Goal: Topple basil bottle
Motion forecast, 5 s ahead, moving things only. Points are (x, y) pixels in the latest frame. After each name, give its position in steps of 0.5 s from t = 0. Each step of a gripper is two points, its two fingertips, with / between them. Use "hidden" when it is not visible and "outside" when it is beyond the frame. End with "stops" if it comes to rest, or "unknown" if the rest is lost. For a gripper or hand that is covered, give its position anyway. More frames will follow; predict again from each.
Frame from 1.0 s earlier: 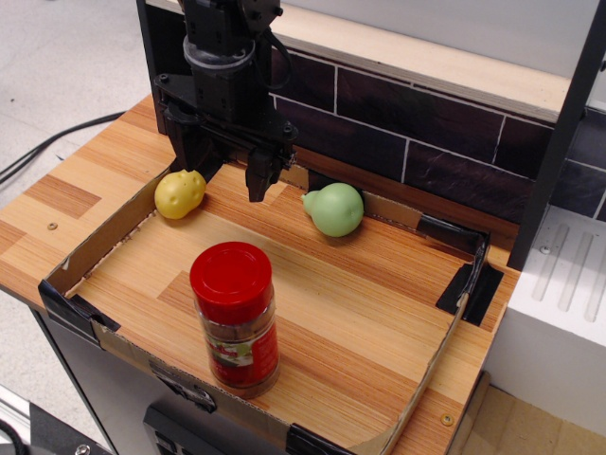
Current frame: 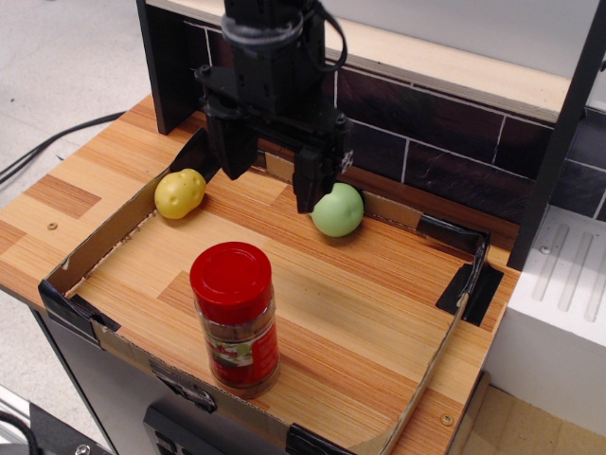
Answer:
basil bottle with red cap: (237, 319) (237, 319) (237, 319) (229, 303) (216, 276) (205, 254) (201, 252) (205, 280) (227, 289) (241, 290) (245, 294)
black robot gripper: (233, 177)/(306, 211) (222, 208)/(288, 250) (211, 240)/(271, 289) (199, 238)/(254, 292) (187, 214)/(238, 273) (181, 194)/(228, 257) (202, 190)/(239, 256) (233, 227)/(258, 286) (265, 246)/(294, 296) (277, 256)/(306, 304) (268, 226)/(303, 287)

